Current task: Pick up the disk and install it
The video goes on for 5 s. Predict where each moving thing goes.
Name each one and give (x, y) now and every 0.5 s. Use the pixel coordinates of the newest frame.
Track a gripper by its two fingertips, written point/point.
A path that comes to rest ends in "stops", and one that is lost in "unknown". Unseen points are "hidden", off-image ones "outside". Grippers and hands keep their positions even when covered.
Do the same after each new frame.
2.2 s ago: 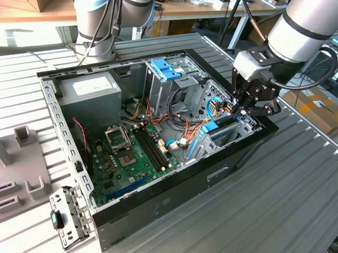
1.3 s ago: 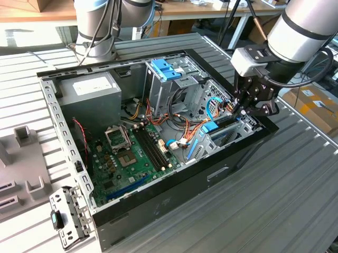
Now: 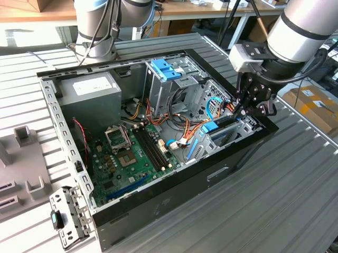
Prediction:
multicolored SATA power cable: (228, 108) (228, 108) (227, 108) (227, 108) (226, 108) (224, 109) (223, 109) stops

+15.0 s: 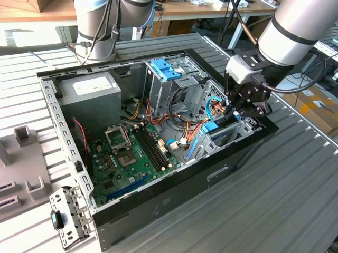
gripper: (229, 113)/(231, 115) (229, 114)/(231, 116) (228, 115)/(230, 117) (230, 114)/(230, 114) (230, 114)/(230, 114) (233, 110)/(233, 110) (239, 105)/(239, 106) (241, 103)/(242, 104) stops

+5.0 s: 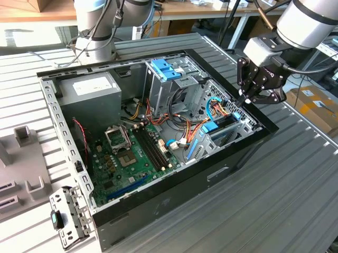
gripper: (241, 103)/(242, 104) (239, 101)/(244, 106) (237, 99)/(244, 107) (228, 96)/(235, 105) (225, 98)/(231, 106) (225, 98)/(231, 107) (227, 101)/(229, 103) (227, 102)/(229, 103) (227, 102)/(229, 104) (226, 103)/(228, 105) (226, 106)/(227, 108)

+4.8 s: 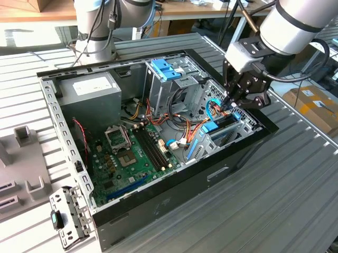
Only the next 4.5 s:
gripper: (226, 105)/(227, 107) (225, 107)/(227, 109) (225, 109)/(226, 112) (224, 111)/(226, 113) stops

